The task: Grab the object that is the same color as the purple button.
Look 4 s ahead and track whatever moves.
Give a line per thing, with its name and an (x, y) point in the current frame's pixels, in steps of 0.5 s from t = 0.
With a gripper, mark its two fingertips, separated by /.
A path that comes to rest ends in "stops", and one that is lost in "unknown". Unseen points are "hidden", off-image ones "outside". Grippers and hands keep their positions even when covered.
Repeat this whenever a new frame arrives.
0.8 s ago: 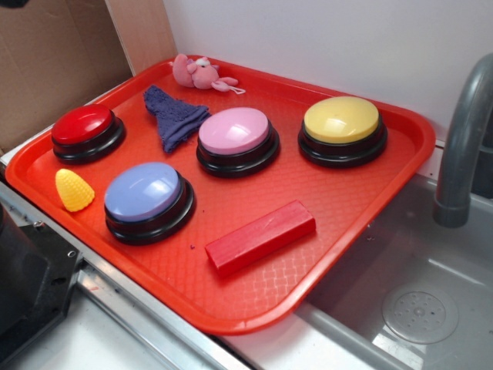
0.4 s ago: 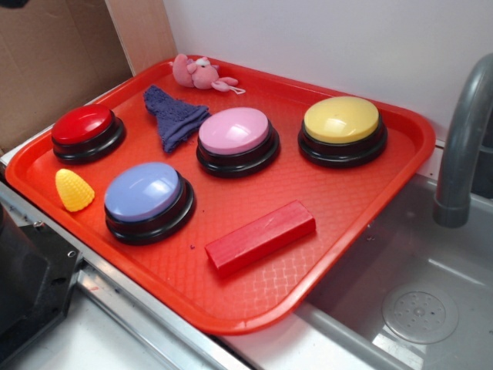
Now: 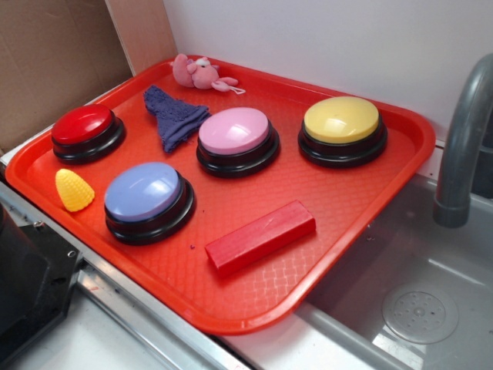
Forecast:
dark purple cloth: (174, 118) (174, 118) (174, 118) (174, 118) (175, 118) (172, 118) (165, 113) (159, 105) (153, 98)
robot's right gripper: (53, 2)/outside (138, 50)/(204, 32) (142, 96)/(200, 85) (153, 113)/(205, 103) (167, 118)/(217, 108) (150, 115)/(199, 102) (174, 121)/(216, 112) (180, 123)/(205, 122) (181, 118)/(200, 122)

